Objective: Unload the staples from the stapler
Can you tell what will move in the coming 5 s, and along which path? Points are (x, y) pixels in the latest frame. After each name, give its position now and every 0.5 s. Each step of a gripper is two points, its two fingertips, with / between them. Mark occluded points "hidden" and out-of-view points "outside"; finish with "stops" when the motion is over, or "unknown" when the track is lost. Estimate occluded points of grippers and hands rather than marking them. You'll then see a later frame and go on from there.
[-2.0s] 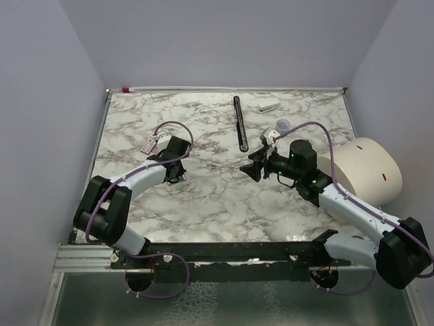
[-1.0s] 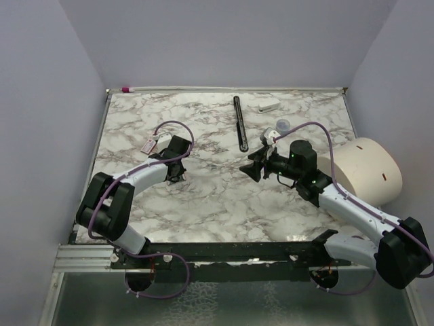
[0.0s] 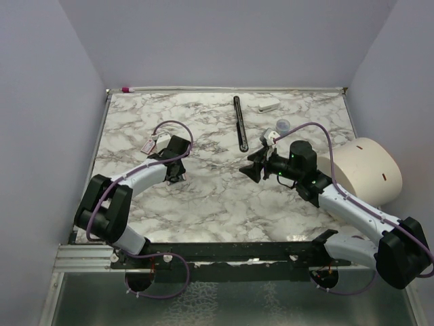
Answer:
robot's left gripper: (170, 173)/(177, 170) (166, 164)/(182, 160) (174, 170)/(191, 166) (175, 171)/(191, 167) (174, 172)/(191, 168) (175, 171)/(191, 168) (164, 168)/(181, 163) (153, 183)/(165, 175) stops
robot's right gripper: (240, 168)/(247, 157) (235, 176)/(242, 163) (234, 175)/(240, 161) (233, 176)/(240, 162) (233, 176)/(240, 162) (233, 176)/(240, 162) (221, 172)/(230, 157) (190, 172)/(206, 163) (181, 175)/(195, 167) (181, 176)/(193, 169) (182, 176)/(192, 170)

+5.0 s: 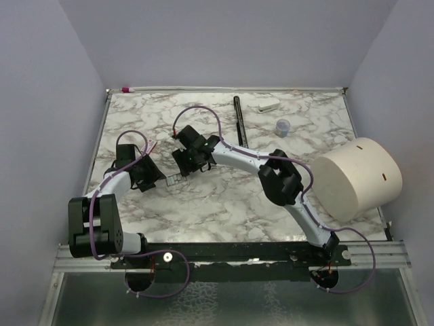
robot's left gripper: (156, 184)/(165, 176) (156, 184)/(165, 176) (156, 184)/(165, 176) (156, 183)/(165, 176) (156, 183)/(165, 176) (157, 183)/(166, 176) (159, 184)/(167, 177) (166, 184)/(171, 180) (169, 185)/(173, 182) stops

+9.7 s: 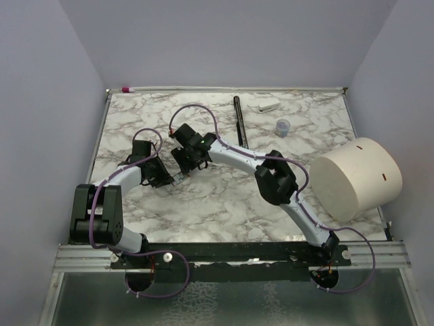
robot's left gripper: (169, 182)/(172, 180) (168, 182)/(172, 180) (165, 169)/(176, 164) (203, 160)/(216, 162) (207, 159)/(216, 162) (158, 151)/(172, 149) (157, 157)/(170, 155) stops
robot's right gripper: (183, 173)/(191, 168) (182, 173)/(191, 168) (206, 162)/(219, 151) (252, 151)/(269, 145) (246, 156)/(260, 147) (216, 160)/(220, 149) (214, 164)/(215, 158) (214, 167)/(214, 163) stops

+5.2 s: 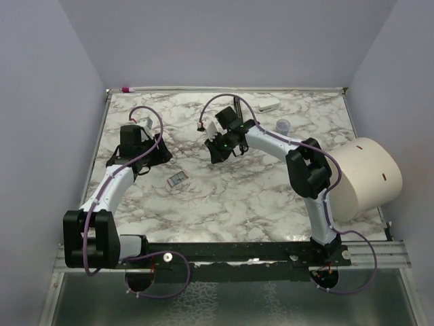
robot's right gripper: (212, 163)/(213, 162) (210, 168)/(221, 154) (209, 169)/(220, 155) (211, 166)/(224, 154) (213, 164)/(216, 160) (213, 167)/(215, 164) (211, 167)/(213, 164) (212, 168)/(213, 167) (211, 168)/(211, 168) (205, 159)/(208, 157) (203, 168)/(213, 160)

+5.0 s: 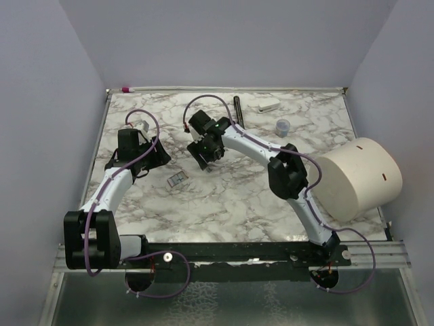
robot's right gripper: (203, 168)/(213, 160) (206, 172)/(214, 166) (208, 171)/(212, 168) (209, 171)/(211, 168) (207, 169)/(209, 167) (187, 168)/(190, 167) (178, 174)/(180, 173) (180, 177)/(183, 175) (181, 175)/(184, 174) (183, 176)/(185, 174) (185, 176)/(187, 174)

